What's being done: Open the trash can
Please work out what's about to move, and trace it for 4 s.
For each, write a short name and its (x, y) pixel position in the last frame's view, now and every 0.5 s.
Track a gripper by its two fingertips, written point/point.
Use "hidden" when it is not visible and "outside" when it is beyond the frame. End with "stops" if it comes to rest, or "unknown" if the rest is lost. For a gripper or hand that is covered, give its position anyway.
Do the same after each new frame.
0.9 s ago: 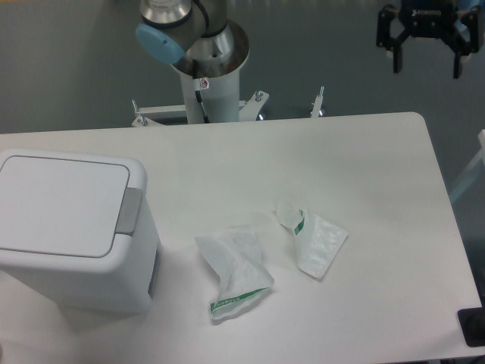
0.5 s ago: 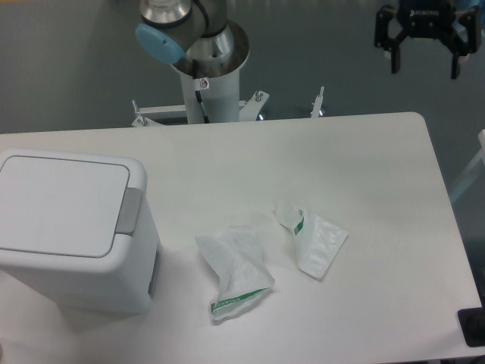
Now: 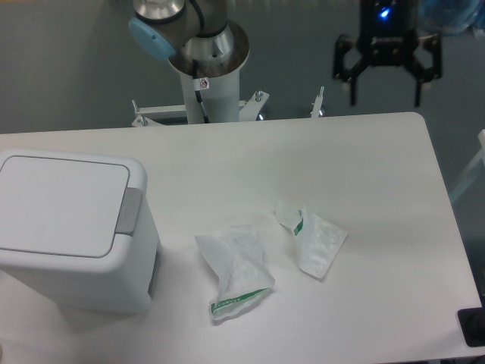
white plastic bag with green stripe: (314, 240) (314, 240) (314, 240) (313, 240) (313, 240) (312, 240) (308, 240) (303, 242) (297, 243)
gripper: (418, 102)/(358, 103) (345, 140)/(286, 144) (265, 167)/(208, 164) (202, 218)/(143, 210) (196, 227)/(137, 218) (189, 228)/(131, 218) stops

